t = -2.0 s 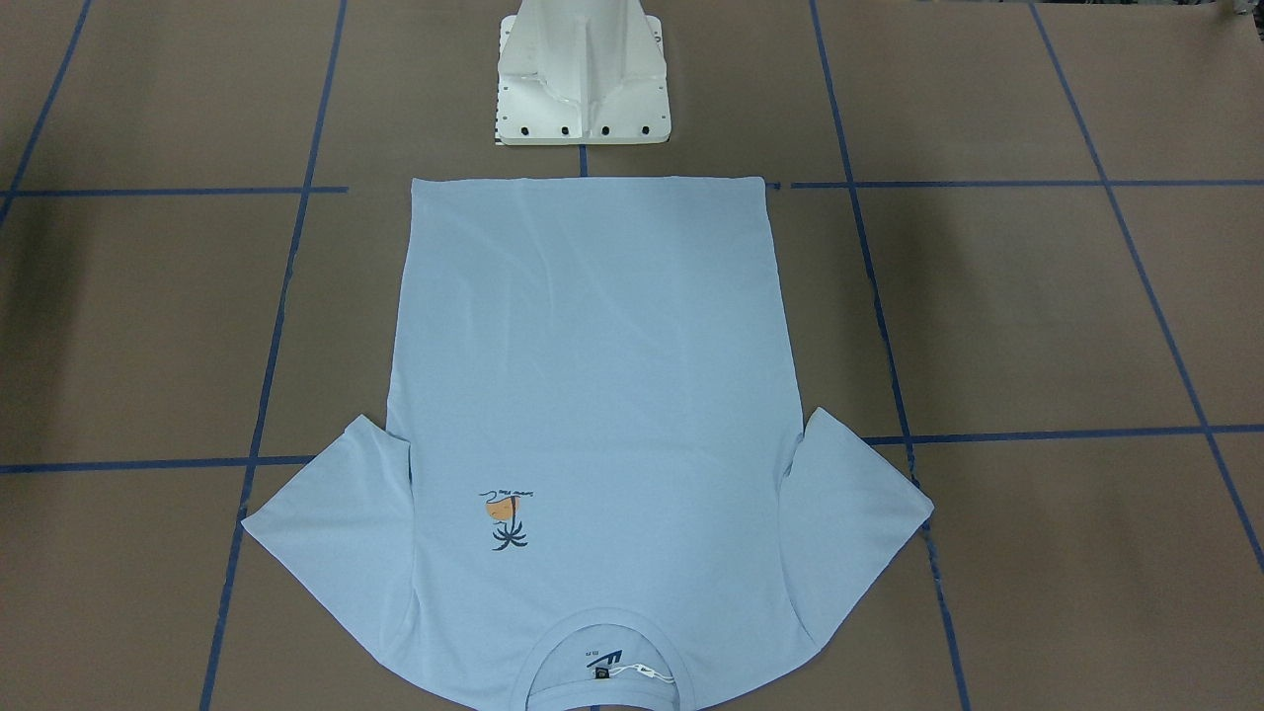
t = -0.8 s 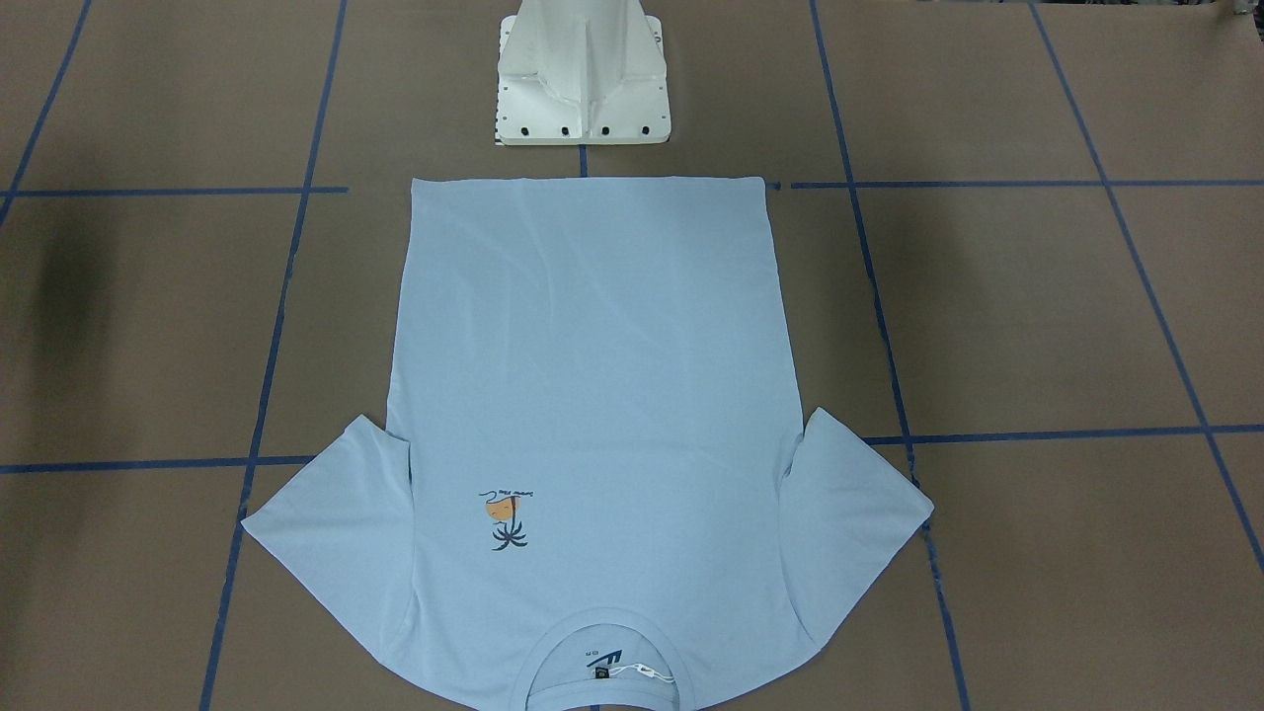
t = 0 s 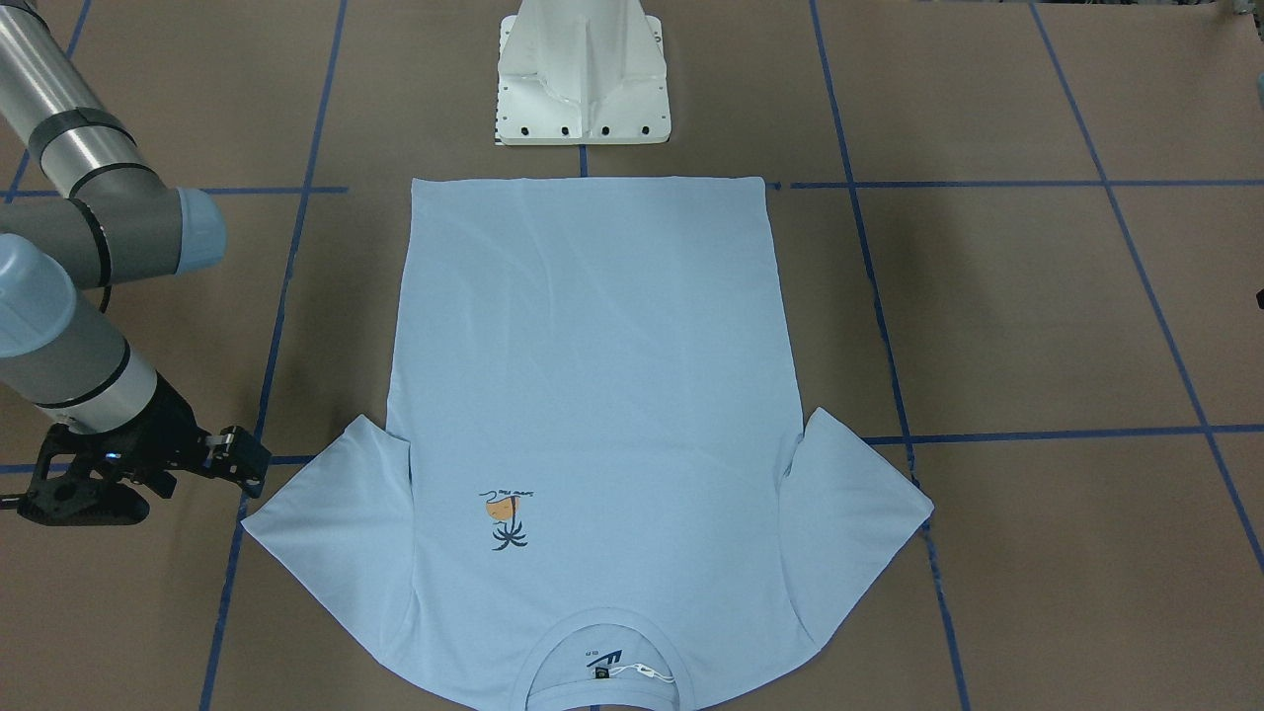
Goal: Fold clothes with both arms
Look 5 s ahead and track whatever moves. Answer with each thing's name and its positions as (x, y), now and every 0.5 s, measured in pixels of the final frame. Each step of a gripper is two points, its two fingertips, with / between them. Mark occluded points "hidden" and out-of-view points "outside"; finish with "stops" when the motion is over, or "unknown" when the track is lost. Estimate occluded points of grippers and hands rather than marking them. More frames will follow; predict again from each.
light blue T-shirt: (591, 470) (591, 470) (591, 470) (595, 469) (604, 466) (613, 463) stops
robot's left gripper: outside/(1262, 307) outside/(1260, 308) outside/(1260, 308) outside/(1260, 308) outside/(1260, 308) outside/(1260, 310) (1262, 363)/(1182, 334) (1009, 398)/(943, 376) (962, 459)/(900, 454) (968, 491)/(924, 492) (960, 502)/(917, 503)
robot's right gripper: (257, 490)/(175, 492) (276, 535)/(208, 532) (284, 525)/(224, 522) (257, 525)/(256, 525) (372, 504)/(371, 504) (519, 528)/(515, 528) (642, 494)/(585, 486) (627, 343)/(558, 342) (494, 245)/(430, 255) (490, 276)/(425, 284) (484, 279)/(419, 286)

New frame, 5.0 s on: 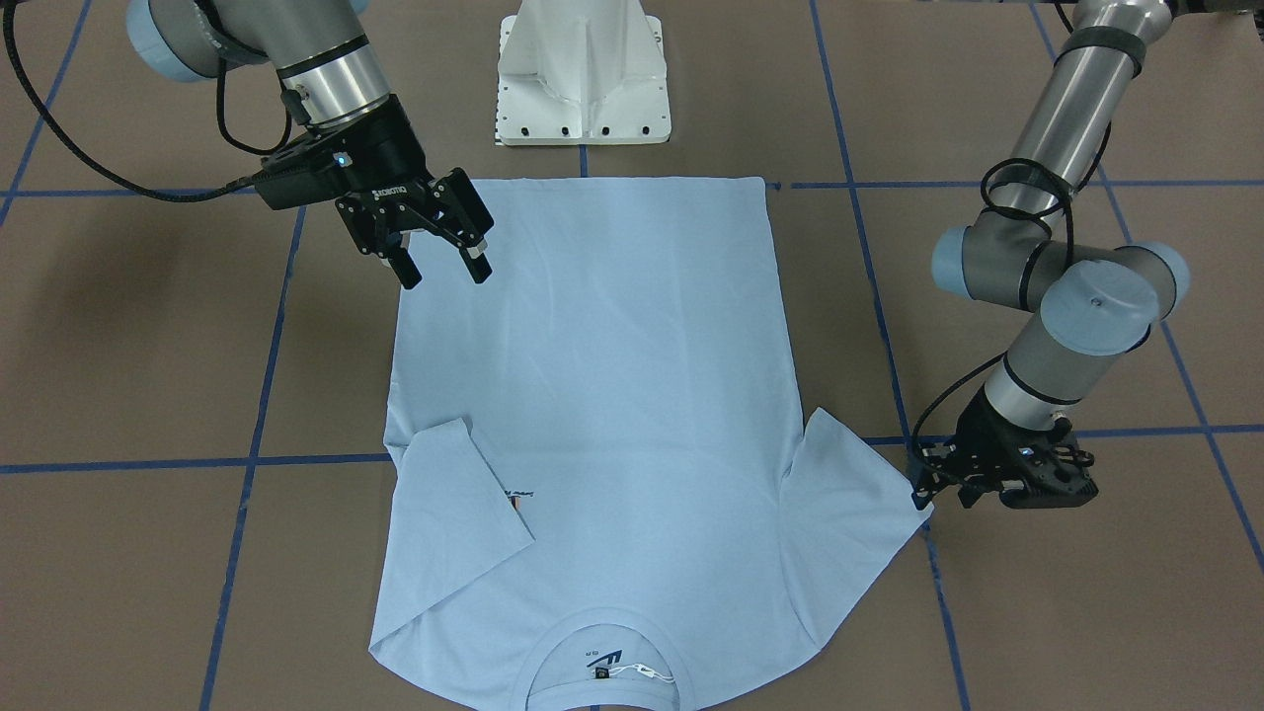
robot's left gripper: (959, 503)/(916, 503) (953, 507)/(910, 507) (942, 504)/(905, 504) (912, 507)/(911, 507) (811, 489)/(810, 489) (725, 504)/(725, 504) (687, 467)/(658, 468) (691, 355)/(641, 346) (662, 259)/(612, 245) (655, 230)/(607, 215) (659, 230)/(611, 216)
robot's right gripper: (483, 279)/(418, 286) (476, 283)/(411, 289) (471, 285)/(406, 291) (467, 287)/(403, 292) (464, 289)/(400, 293) (471, 287)/(408, 290) (477, 281)/(413, 286) (488, 245)/(430, 244) (471, 224)/(418, 215) (462, 213)/(416, 199) (449, 205)/(407, 190)

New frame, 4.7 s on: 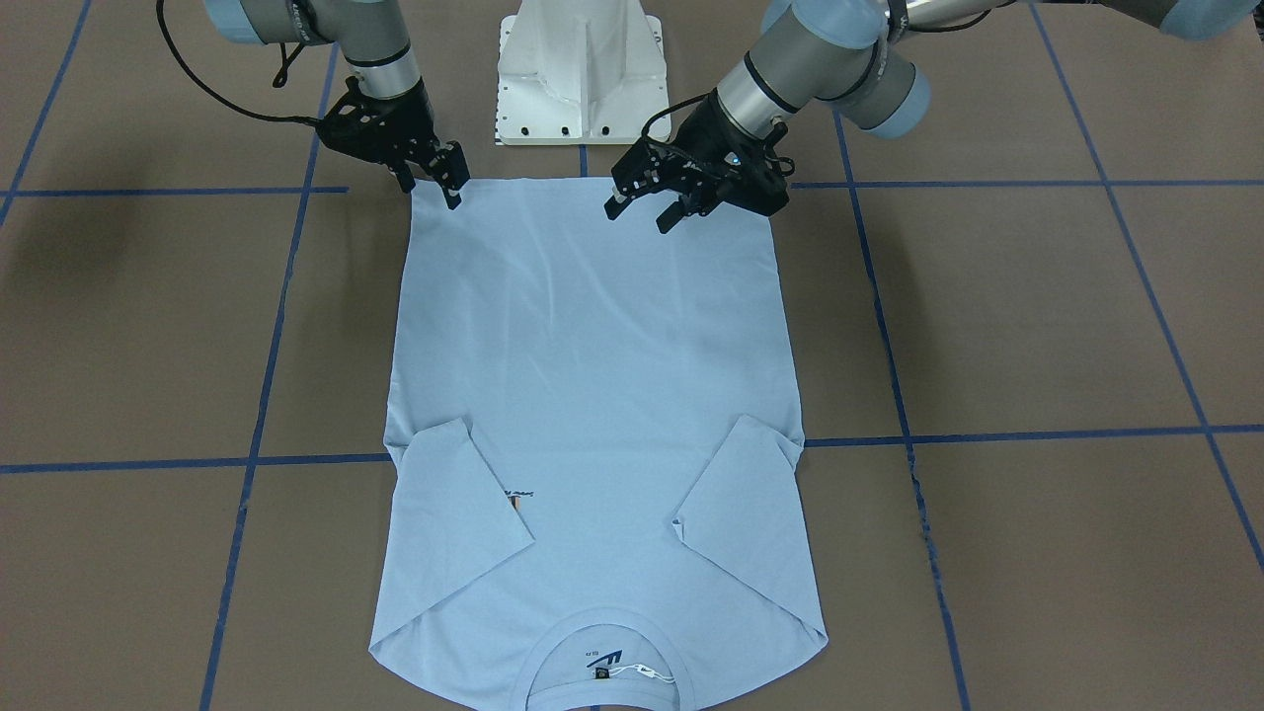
robot's left gripper: (656, 230)/(608, 215) (658, 229)/(611, 216) (657, 230)/(611, 217) (658, 230)/(612, 217) (675, 219)/(628, 215) (747, 205)/(700, 211) (768, 199)/(728, 208) (774, 191)/(740, 200) (766, 181)/(736, 188) (751, 179)/(744, 180) (732, 156)/(732, 156)
robot's right gripper: (456, 208)/(412, 193) (445, 200)/(405, 186) (441, 193)/(405, 181) (426, 188)/(415, 185) (427, 175)/(427, 175) stops

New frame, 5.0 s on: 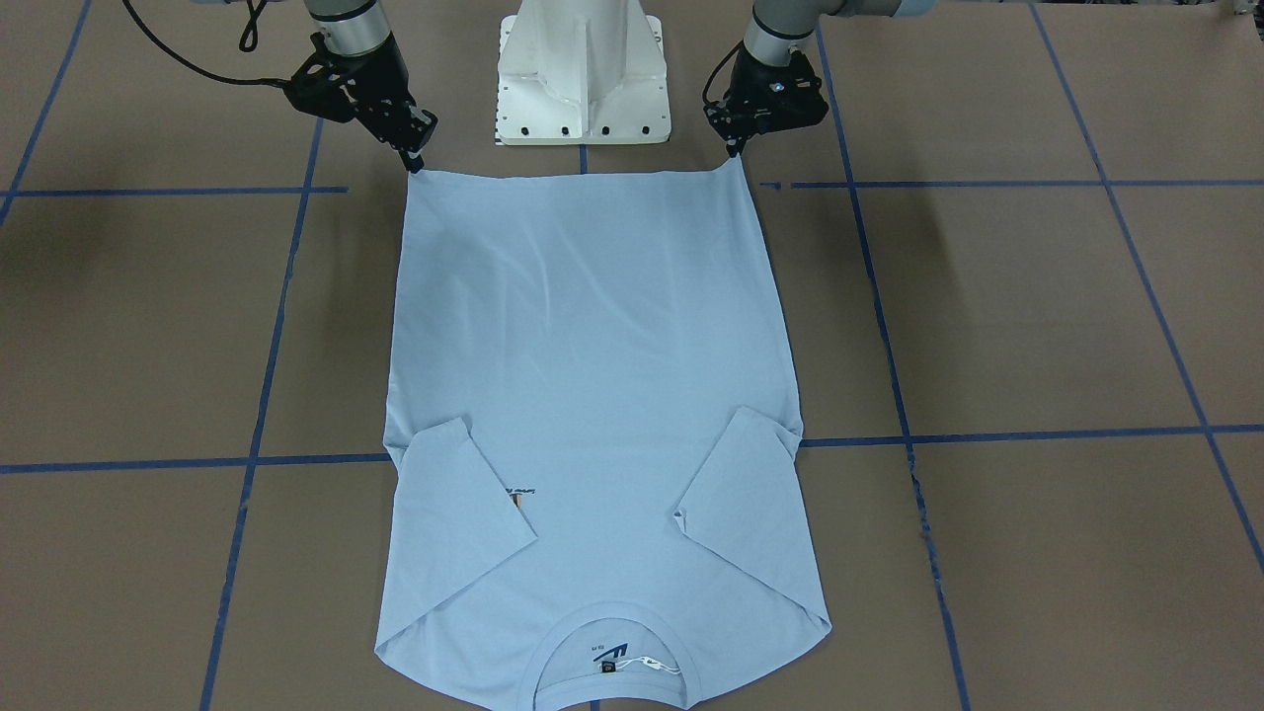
light blue T-shirt: (594, 448) (592, 432) (592, 432) (598, 468) (601, 488) (603, 499) (604, 510) stops
robot's left gripper: (731, 155)/(731, 155) (714, 108)/(714, 108) (707, 148)/(706, 148) (754, 253)/(754, 253) (810, 391)/(810, 391) (835, 501)/(835, 501) (831, 531)/(831, 531) (832, 538)/(832, 538) (836, 540)/(829, 542) stops
robot's right gripper: (417, 172)/(417, 172) (400, 141)/(399, 141) (391, 180)/(390, 180) (385, 300)/(384, 299) (375, 446)/(374, 446) (384, 544)/(384, 544) (382, 579)/(381, 578) (386, 596)/(386, 596) (390, 597)/(387, 596) (422, 550)/(387, 537) (412, 409)/(376, 396)

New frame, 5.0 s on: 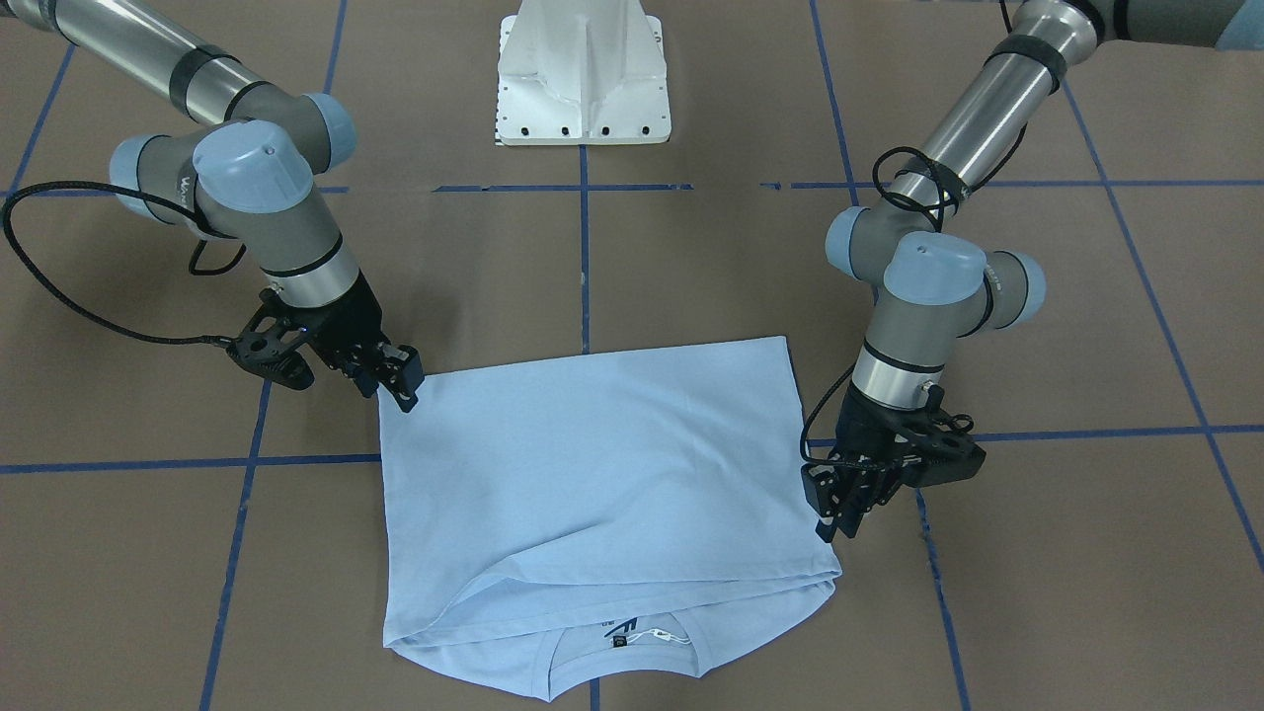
light blue T-shirt: (604, 510) (604, 510) (604, 510) (585, 491) (531, 426) (471, 338) (468, 326) (468, 326) (468, 326) (470, 327) (495, 344)
robot's left gripper: (843, 534)/(822, 538) (841, 533)/(819, 537) (839, 532)/(817, 536) (837, 531)/(815, 535) (781, 498)/(759, 500) (685, 418)/(664, 417) (664, 335)/(642, 334) (679, 322)/(656, 327) (691, 299)/(666, 307) (692, 293)/(670, 302) (690, 300)/(685, 302)
robot's right gripper: (411, 408)/(375, 395) (405, 399)/(370, 384) (400, 400)/(372, 387) (392, 390)/(391, 389) (352, 246)/(351, 246) (378, 134)/(377, 134) (397, 128)/(376, 123) (403, 152)/(353, 139) (404, 173)/(355, 158) (392, 188)/(344, 172) (396, 199)/(348, 182)

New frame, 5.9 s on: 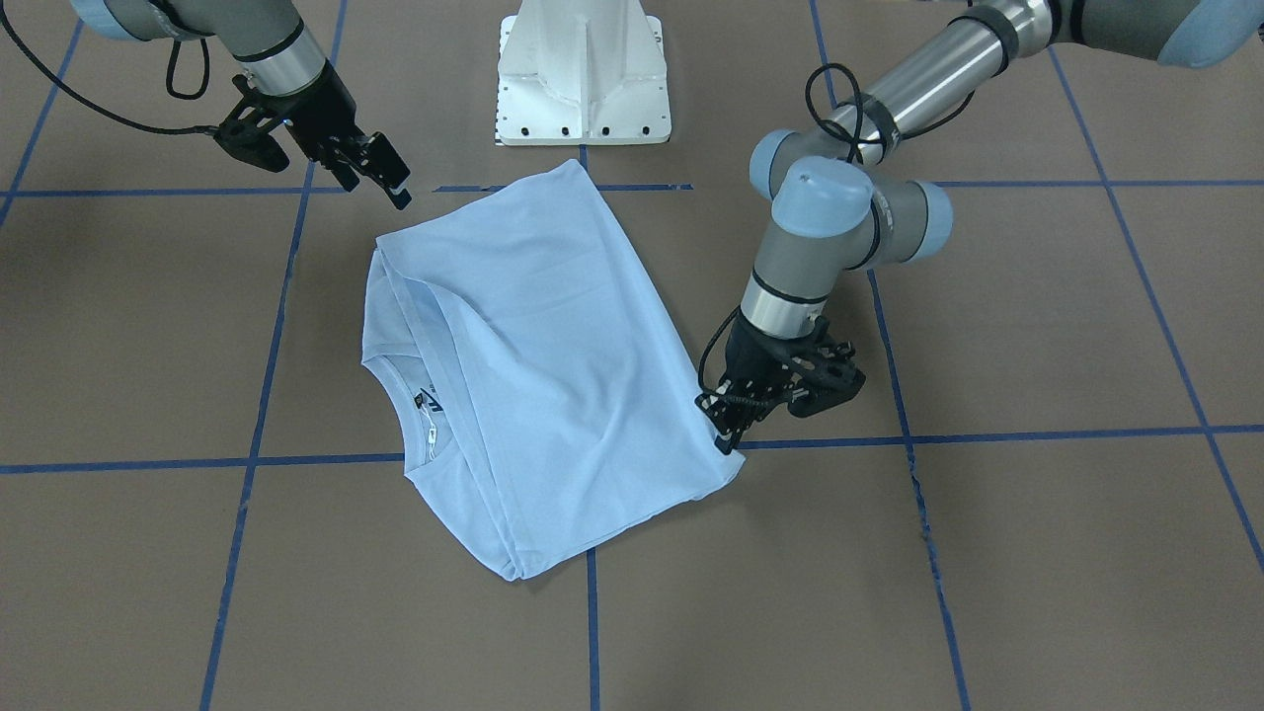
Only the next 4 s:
light blue T-shirt: (537, 373) (544, 396) (551, 419) stops
robot's left gripper: (723, 449)/(723, 449) (710, 549)/(709, 549) (712, 578)/(709, 580) (690, 562)/(666, 570) (689, 536)/(663, 543) (692, 532)/(667, 539) (697, 530)/(672, 537) stops
robot's right gripper: (406, 207)/(358, 191) (418, 219)/(371, 205) (439, 253)/(392, 237) (449, 270)/(402, 254) (453, 269)/(406, 252) (460, 261)/(417, 243) (465, 259)/(429, 244) (460, 258)/(440, 249) (450, 255)/(449, 255)

